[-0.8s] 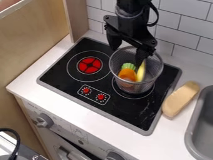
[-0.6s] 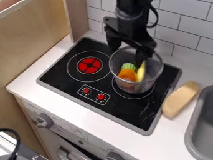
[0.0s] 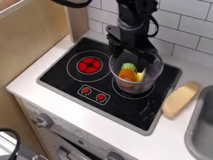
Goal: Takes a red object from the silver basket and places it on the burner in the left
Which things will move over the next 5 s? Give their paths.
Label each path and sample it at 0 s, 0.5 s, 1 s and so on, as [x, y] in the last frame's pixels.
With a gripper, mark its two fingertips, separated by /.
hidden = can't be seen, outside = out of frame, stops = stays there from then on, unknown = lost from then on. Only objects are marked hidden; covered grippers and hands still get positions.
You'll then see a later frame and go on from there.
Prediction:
orange toy carrot: [127, 75] [127, 75] [127, 75] [127, 75] [127, 76] [126, 77] [126, 78] [125, 79] [124, 82] [125, 71] [127, 60]
silver mesh basket: [136, 69] [136, 69] [136, 69] [136, 70] [135, 70] [134, 71] [133, 72] stops
black robot gripper: [116, 58]/[139, 72] [116, 62]/[139, 76] [116, 65]/[138, 79] [115, 69]/[138, 81] [115, 73]/[139, 83] [114, 75]/[139, 85] [114, 76]/[138, 86] [115, 77]/[137, 87] [115, 78]/[134, 87] [117, 68]/[136, 77] [119, 59]/[138, 67]

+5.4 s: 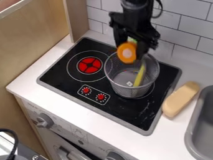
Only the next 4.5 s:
orange toy carrot: [128, 51] [104, 44] [89, 47] [90, 51] [91, 53] [92, 55] [92, 56] stops
black robot gripper: [120, 51]/[139, 59] [99, 42]/[113, 52] [84, 45]/[95, 55] [85, 49]/[97, 60] [86, 49]/[100, 61] [86, 49]/[103, 62] [87, 47]/[104, 61] [86, 41]/[104, 58] [84, 41]/[102, 57] [82, 41]/[100, 57]

